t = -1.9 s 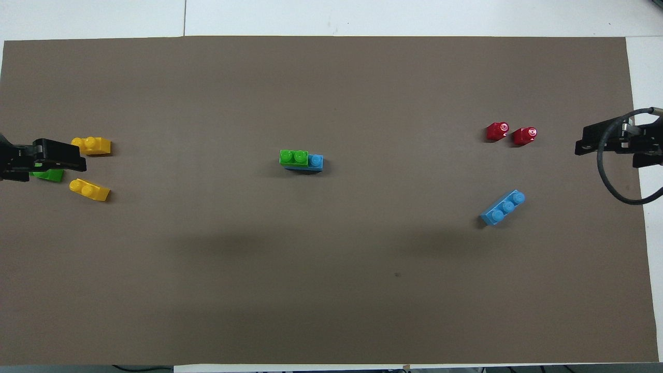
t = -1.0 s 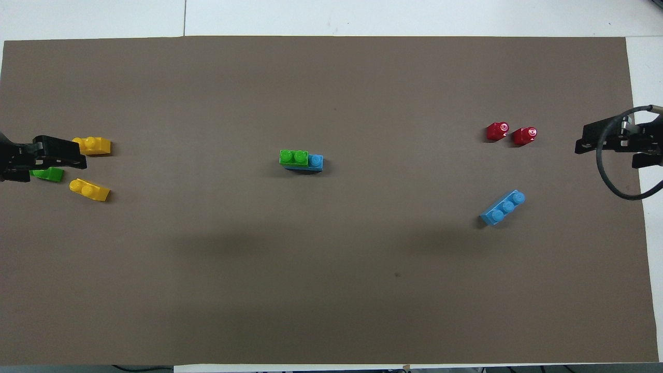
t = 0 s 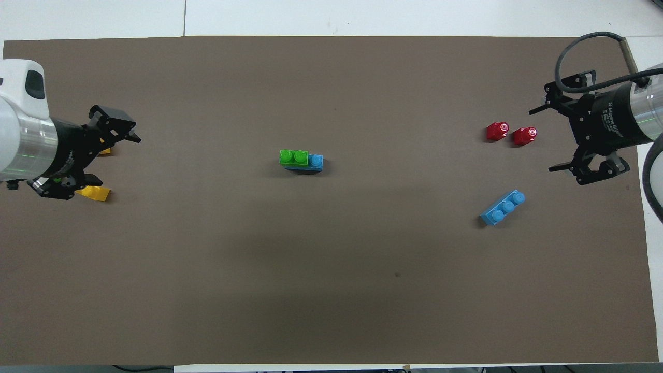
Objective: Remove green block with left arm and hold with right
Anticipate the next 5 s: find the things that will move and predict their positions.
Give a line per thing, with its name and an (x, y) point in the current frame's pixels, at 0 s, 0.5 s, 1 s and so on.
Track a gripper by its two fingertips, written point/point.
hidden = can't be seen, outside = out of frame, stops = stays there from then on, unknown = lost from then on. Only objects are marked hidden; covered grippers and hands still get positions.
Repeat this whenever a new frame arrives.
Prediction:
robot's left gripper: (134, 137)/(99, 177) (172, 130)/(157, 179) (215, 142)/(210, 190) (243, 155)/(241, 200) (258, 148)/(259, 191) (266, 136)/(270, 178) (273, 132)/(279, 171) (274, 130)/(281, 169) (274, 127)/(282, 165) (275, 126)/(284, 164) (279, 128)/(289, 165)
robot's right gripper: (552, 164)/(534, 112) (511, 155)/(500, 105) (485, 146)/(480, 98) (437, 146)/(432, 101) (398, 158)/(392, 117) (370, 160)/(365, 120) (339, 162)/(337, 124) (328, 165)/(328, 128) (316, 169)/(317, 133) stops

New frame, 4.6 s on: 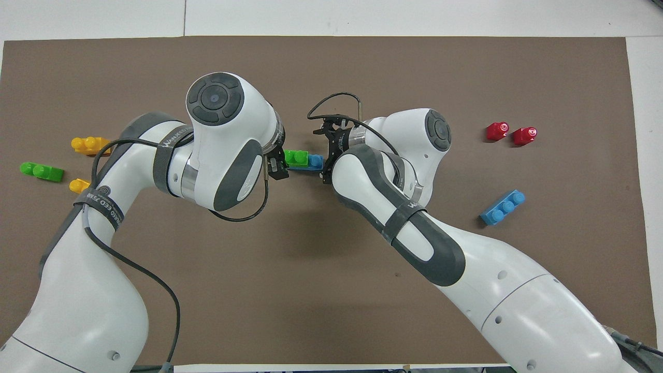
green block: (294, 157) (294, 157) (294, 157) (294, 156) (293, 157) (290, 157) (289, 157) (285, 155) (270, 156) (224, 156) (169, 157)
long blue block: (302, 163) (302, 163) (302, 160) (302, 159) (300, 159) (297, 159) (296, 159) (295, 160) (295, 159) (293, 145) (362, 128)
robot's left gripper: (276, 126)/(286, 164) (281, 129)/(290, 167) (283, 132)/(292, 169) (284, 133)/(293, 170) (287, 137)/(296, 174) (288, 149)/(293, 171) (288, 151)/(291, 165) (285, 149)/(288, 163) (270, 149)/(273, 165) (227, 150)/(225, 166) (165, 149)/(160, 164)
robot's right gripper: (317, 170)/(317, 135) (317, 172)/(317, 137) (314, 171)/(314, 143) (312, 164)/(312, 151) (310, 164)/(309, 151) (306, 165)/(306, 152) (305, 166)/(305, 153) (304, 165)/(304, 152) (304, 165)/(304, 152) (304, 153)/(304, 139) (363, 132)/(361, 117)

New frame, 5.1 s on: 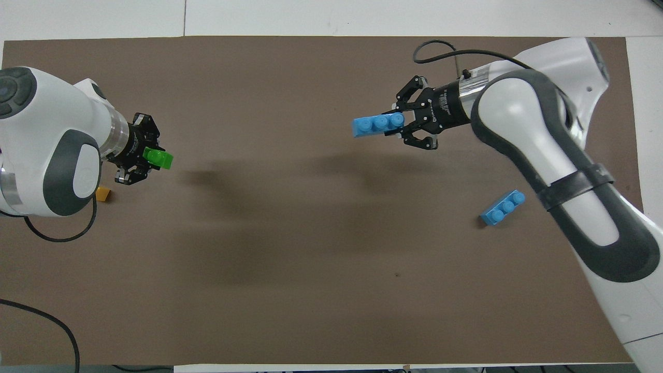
green block: (157, 157) (135, 162) (145, 167) (146, 168) (145, 167) (142, 167) stops
long blue block: (378, 124) (444, 141) (457, 151) (467, 155) (480, 165) (479, 168) stops
robot's left gripper: (160, 150)/(156, 165) (137, 153)/(132, 167) (148, 158)/(142, 170) (149, 158)/(142, 170) (149, 157)/(142, 170) (147, 156)/(137, 172) (150, 147)/(131, 178) (128, 132)/(107, 167) (95, 116)/(55, 141) (71, 130)/(17, 138) (73, 134)/(17, 138)
robot's right gripper: (385, 132)/(382, 117) (452, 147)/(447, 132) (463, 155)/(457, 141) (480, 161)/(475, 148) (484, 166)/(479, 154) (483, 170)/(477, 158) (487, 172)/(482, 159) (495, 178)/(482, 148) (500, 167)/(488, 131) (521, 147)/(502, 111) (574, 115)/(540, 82)

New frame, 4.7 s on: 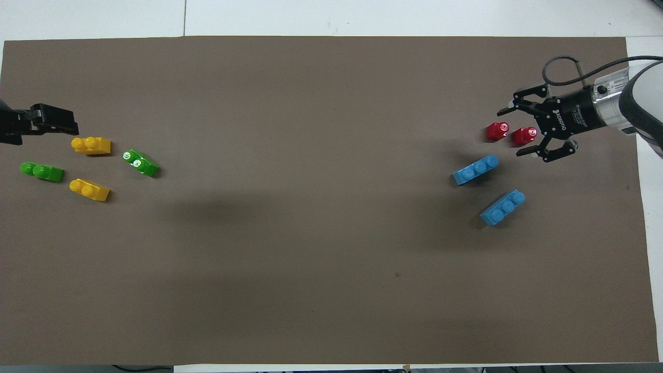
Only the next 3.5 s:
robot's left gripper: (70, 133)/(15, 138) (73, 137)/(17, 141) (74, 149)/(18, 153) (75, 144)/(19, 149) (76, 144)/(20, 150) (62, 144)/(3, 151) stops
robot's right gripper: (532, 137)/(507, 103) (604, 98)/(564, 64) (636, 109)/(588, 79) outside/(611, 120) (651, 143)/(597, 131) (634, 151)/(582, 141) (605, 150)/(552, 144) (599, 150)/(546, 145)

